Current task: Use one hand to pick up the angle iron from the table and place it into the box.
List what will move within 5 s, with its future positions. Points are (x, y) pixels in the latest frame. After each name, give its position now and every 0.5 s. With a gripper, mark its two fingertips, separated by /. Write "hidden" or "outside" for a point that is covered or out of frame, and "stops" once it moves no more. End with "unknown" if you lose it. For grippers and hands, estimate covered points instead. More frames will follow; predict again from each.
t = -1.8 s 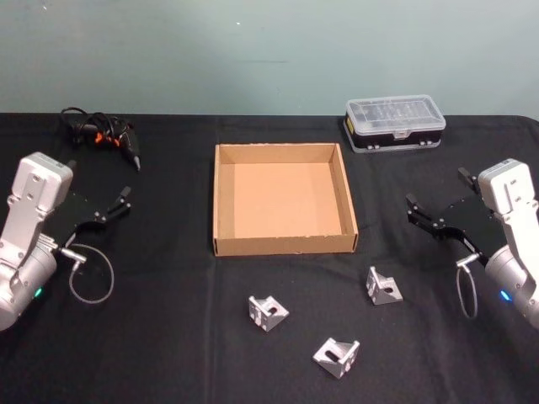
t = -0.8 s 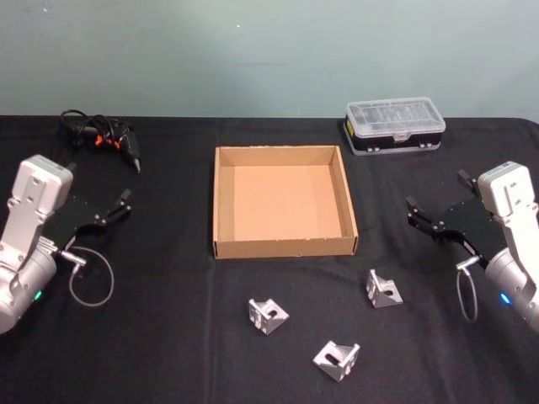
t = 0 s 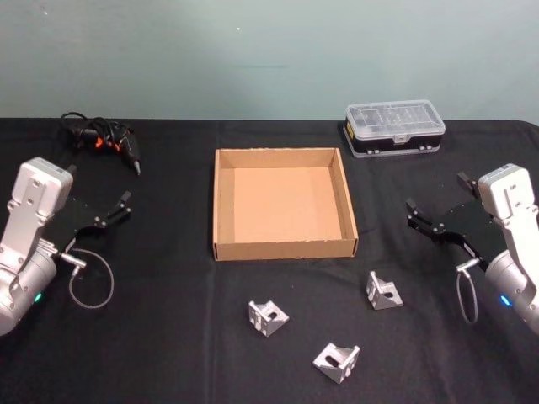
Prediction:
silver angle bracket: (383, 289) (383, 289) (383, 289) (383, 289) (383, 289) (383, 289) (383, 289) (383, 289) (384, 285) (386, 275) (388, 266)
robot's right gripper: (412, 200)/(460, 175) (412, 199)/(460, 174) (418, 200)/(466, 173) (423, 212)/(470, 185) (394, 253)/(437, 226) (376, 289)/(419, 265) (361, 295)/(404, 274) (353, 297)/(396, 275) (361, 291)/(393, 275) (372, 288)/(384, 282) (381, 279)/(386, 277)

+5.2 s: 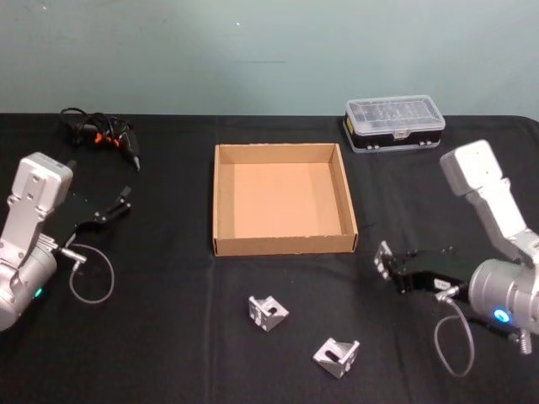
silver angle bracket: (389, 262) (370, 220) (325, 203) (315, 201) (316, 206) (317, 210) (321, 213) stops
robot's right gripper: (387, 263)/(392, 261) (373, 207)/(378, 204) (321, 198)/(325, 195) (307, 199)/(312, 196) (307, 204)/(311, 200) (308, 204)/(319, 195) (320, 193)/(351, 172) (331, 209)/(372, 178) (331, 251)/(367, 207) (332, 296)/(369, 251) (342, 356)/(375, 309)

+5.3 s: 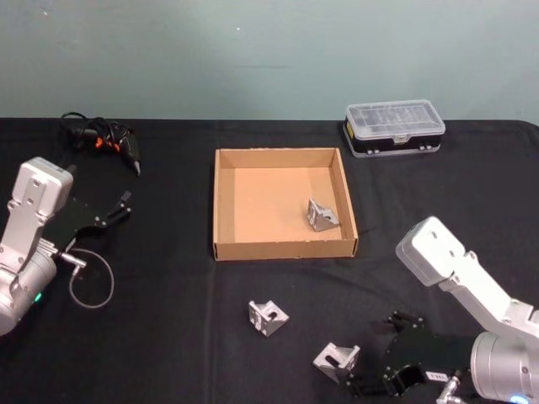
silver angle bracket: (337, 359) (337, 359) (337, 359) (336, 358) (336, 357) (332, 334) (325, 278) (312, 222) (294, 202) (281, 195) (279, 198)
robot's right gripper: (342, 372)/(374, 324) (336, 380)/(368, 332) (329, 386)/(362, 338) (325, 384)/(358, 337) (326, 378)/(353, 338) (334, 370)/(349, 347) (333, 322)/(350, 300) (309, 234)/(327, 212) (280, 204)/(299, 185) (274, 203)/(292, 188) (272, 205)/(289, 191)

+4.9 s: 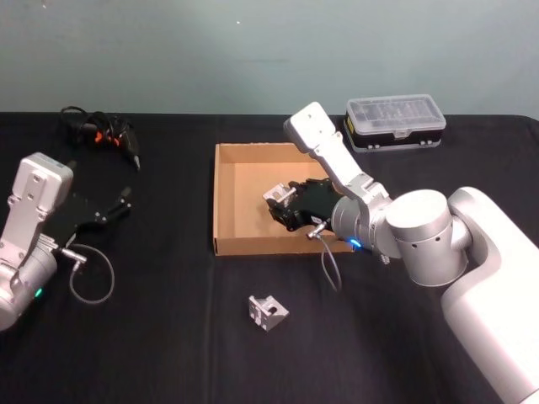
silver angle bracket: (280, 197) (278, 204) (277, 212) stops
robot's right gripper: (273, 205)/(291, 190) (268, 213)/(289, 195) (260, 202)/(298, 173) (266, 203)/(306, 170) (264, 266)/(300, 222) (265, 315)/(299, 268) (254, 333)/(287, 285) (247, 338)/(280, 291) (246, 334)/(269, 300) (254, 328)/(263, 315) (260, 318)/(263, 313)

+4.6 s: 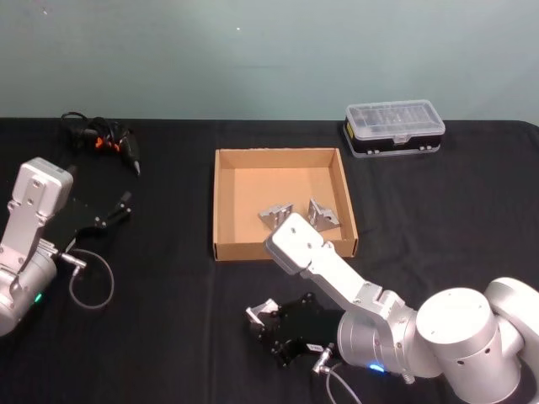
silver angle bracket: (264, 316) (265, 305) (288, 216) (287, 198) (286, 180) (287, 168) (293, 177) (299, 186) stops
robot's right gripper: (256, 326)/(262, 317) (261, 309)/(264, 304) (285, 229)/(289, 224) (295, 163)/(299, 159) (277, 160)/(281, 157) (279, 170)/(283, 167) (286, 178)/(290, 175) (284, 171)/(305, 156) (275, 170)/(315, 135) (274, 187)/(314, 143) (283, 194)/(324, 150)

